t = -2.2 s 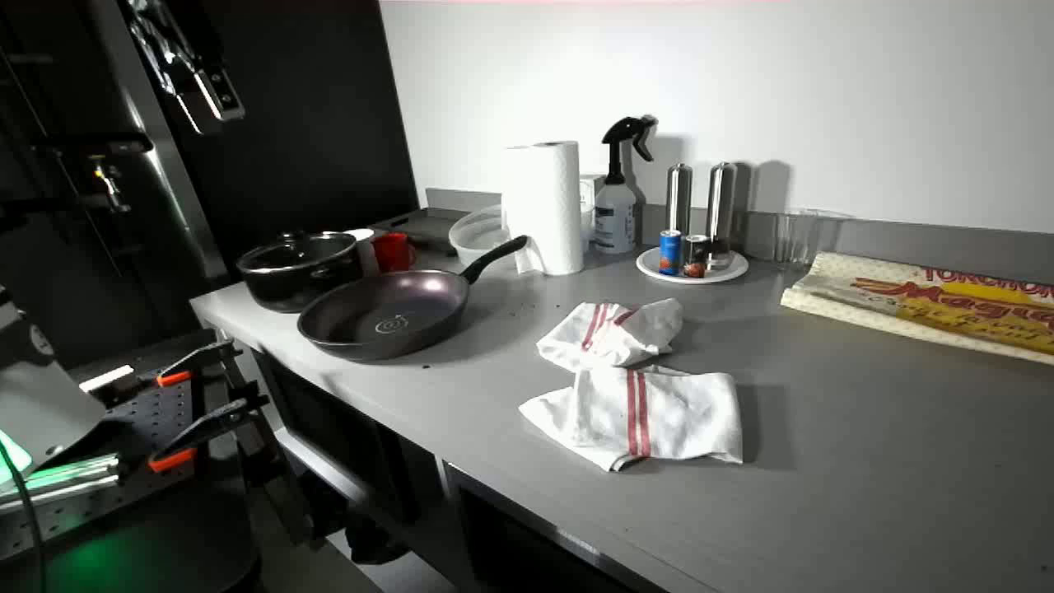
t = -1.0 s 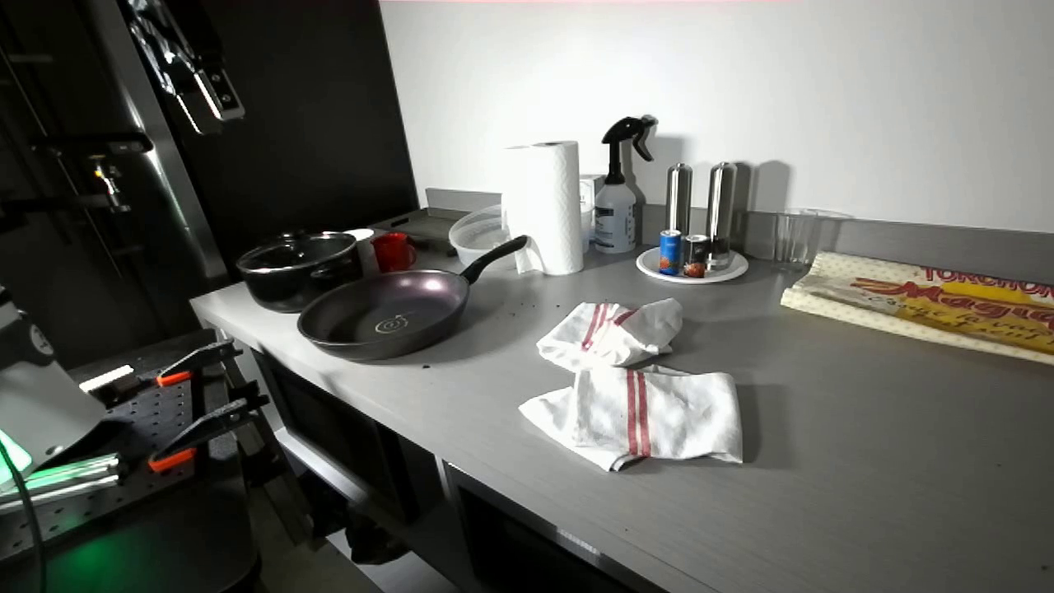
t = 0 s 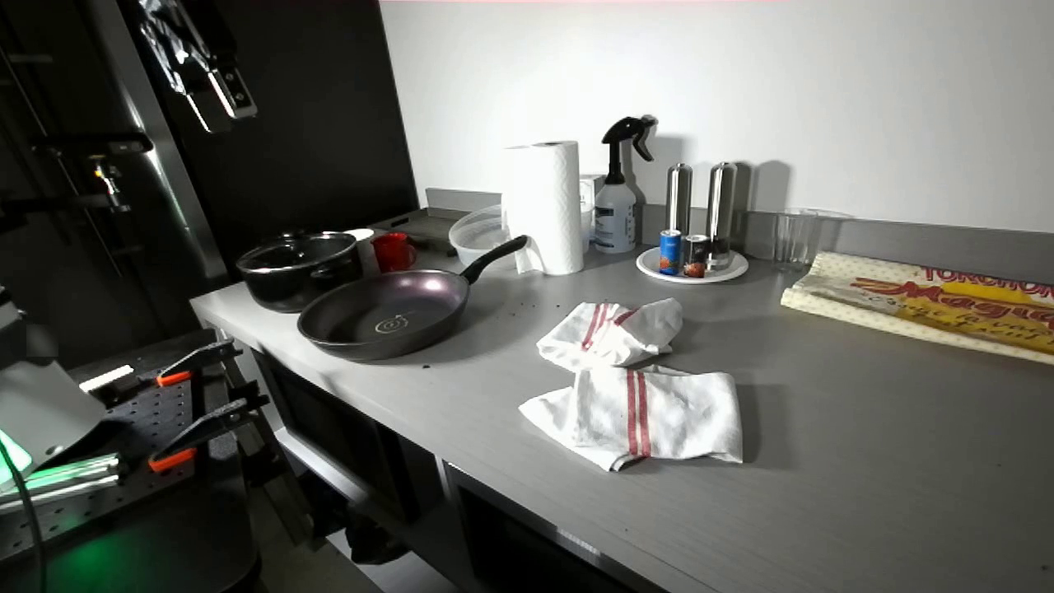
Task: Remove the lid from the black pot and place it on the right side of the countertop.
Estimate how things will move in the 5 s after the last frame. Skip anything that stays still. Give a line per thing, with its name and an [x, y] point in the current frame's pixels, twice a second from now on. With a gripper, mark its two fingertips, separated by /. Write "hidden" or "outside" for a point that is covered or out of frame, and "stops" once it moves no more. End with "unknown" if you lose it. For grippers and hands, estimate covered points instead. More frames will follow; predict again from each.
gripper: [250, 116]/[226, 131] [315, 111]/[278, 128] [366, 107]/[321, 126] [389, 126]/[341, 142] [381, 149]/[332, 160] [370, 187]/[321, 197] [358, 213]/[312, 222] [356, 225]/[312, 235] [344, 231]/[303, 242] [329, 234]/[288, 245] [320, 234]/[280, 245]

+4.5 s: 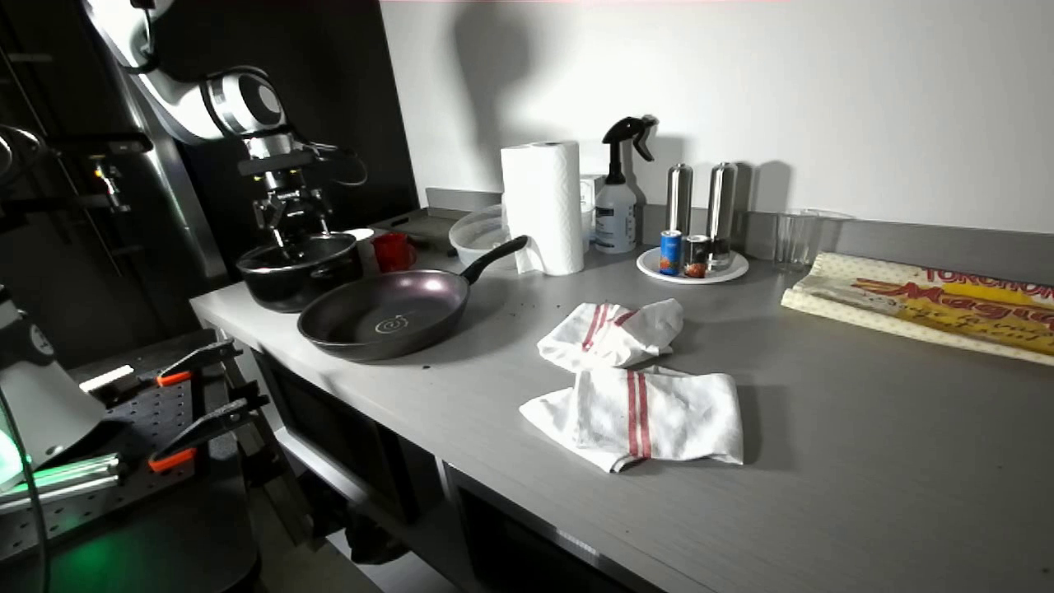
glass lid with black knob: [296, 250] [296, 250] [300, 250] [305, 248] [306, 247] [304, 239] [309, 219] [340, 200] [373, 188] [401, 179] [426, 188]
gripper: [328, 234]/[287, 245] [320, 234]/[280, 245] [320, 232]/[282, 242] [316, 230]/[293, 237] [316, 230]/[295, 236] [315, 223]/[294, 229] [314, 197]/[293, 205] [345, 177]/[324, 184] [384, 166]/[363, 174] [409, 154]/[388, 161] [436, 162]/[415, 165]

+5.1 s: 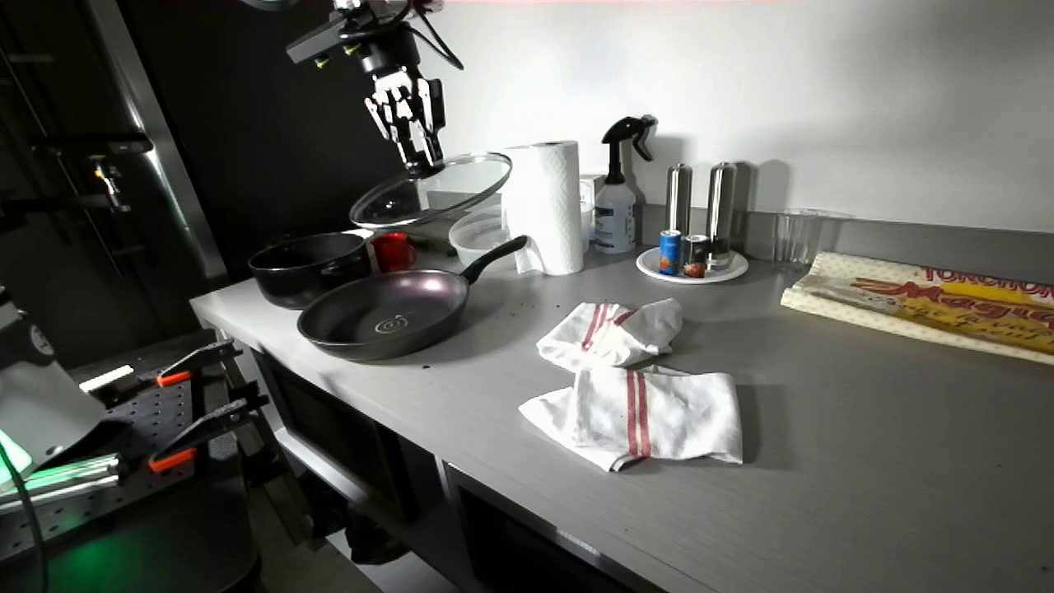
glass lid with black knob: [430, 189] [453, 225] [475, 264] [497, 304] [530, 327] [553, 347] [557, 358] stops
gripper: [439, 165]/[419, 168] [460, 198]/[442, 195] [480, 244]/[464, 235] [505, 286]/[489, 274] [541, 313]/[524, 298] [562, 336]/[546, 320] [566, 345]/[549, 331] [565, 346]/[548, 332] [568, 350]/[537, 325] [570, 347]/[538, 321] [560, 317]/[526, 296]

